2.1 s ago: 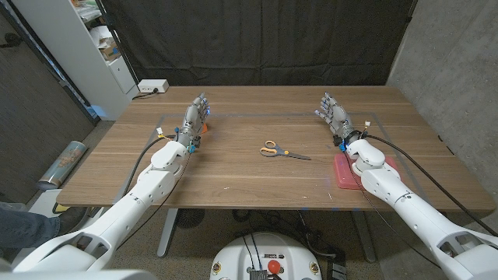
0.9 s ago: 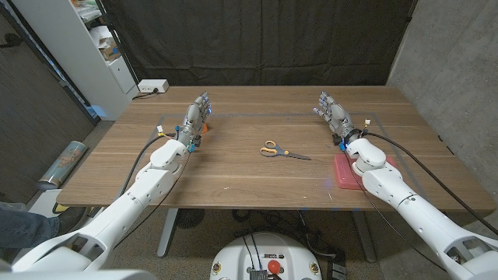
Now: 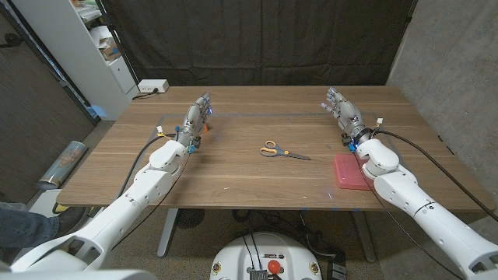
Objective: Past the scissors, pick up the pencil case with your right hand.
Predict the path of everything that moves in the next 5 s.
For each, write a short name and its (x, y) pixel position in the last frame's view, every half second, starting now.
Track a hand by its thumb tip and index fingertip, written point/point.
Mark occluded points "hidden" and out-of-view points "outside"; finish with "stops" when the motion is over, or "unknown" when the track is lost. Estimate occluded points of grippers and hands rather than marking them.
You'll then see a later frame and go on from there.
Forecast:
right robot hand: (321, 105)/(331, 88) (325, 103)/(334, 87) (330, 102)/(339, 87) (335, 102)/(343, 86) (340, 102)/(347, 86) (345, 105)/(351, 87) (349, 106)/(355, 88) (353, 107)/(359, 90) (358, 110)/(364, 92) (362, 112)/(368, 95) (366, 115)/(372, 98)

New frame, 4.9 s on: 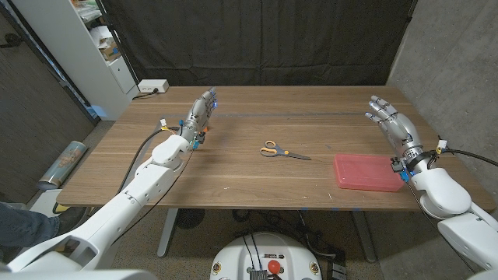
left robot hand: (215, 102)/(214, 88) (217, 101)/(216, 87) (218, 100)/(219, 86) (220, 100)/(220, 86) (221, 100)/(221, 86) (223, 100)/(223, 86) (223, 100)/(225, 86) (224, 101)/(226, 87) stops
right robot hand: (366, 114)/(372, 97) (368, 118)/(374, 100) (368, 116)/(374, 102) (364, 120)/(371, 103) (360, 124)/(368, 104) (358, 129)/(366, 107) (360, 134)/(367, 109) (361, 139)/(367, 112) (361, 146)/(367, 115) (360, 153)/(364, 119) (359, 159)/(360, 123)

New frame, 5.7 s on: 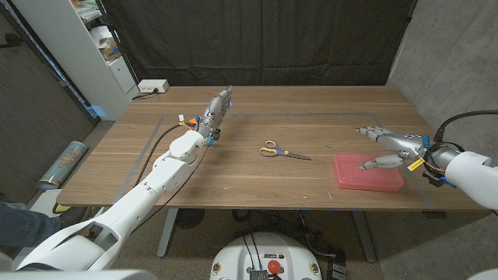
left robot hand: (229, 102)/(231, 86) (230, 102)/(233, 87) (229, 103)/(232, 88) (229, 104)/(231, 89) (229, 105)/(232, 90) (229, 106)/(232, 91) (230, 108)/(233, 93) (231, 109)/(235, 94) stops
right robot hand: (358, 167)/(355, 129) (357, 173)/(352, 137) (359, 178)/(353, 140) (360, 180)/(355, 143) (359, 181)/(355, 145) (357, 183)/(355, 146) (355, 184)/(353, 149) (353, 186)/(352, 151) (352, 186)/(350, 151) stops

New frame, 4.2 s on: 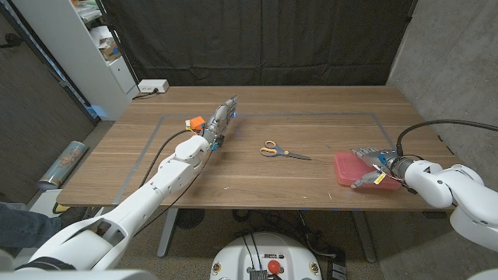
pink plastic pencil case: (368, 170) (369, 170) (369, 170) (368, 170) (367, 171) (365, 169) (365, 164) (366, 159) (368, 156) (368, 152) (369, 148)
right robot hand: (352, 186)/(350, 150) (349, 184)/(350, 149) (349, 184)/(351, 149) (347, 182)/(351, 148) (346, 182)/(350, 148) (344, 180)/(349, 146) (345, 175)/(350, 141) (346, 171)/(352, 137) (347, 168)/(353, 132) (348, 165)/(353, 128) (349, 161)/(355, 124)

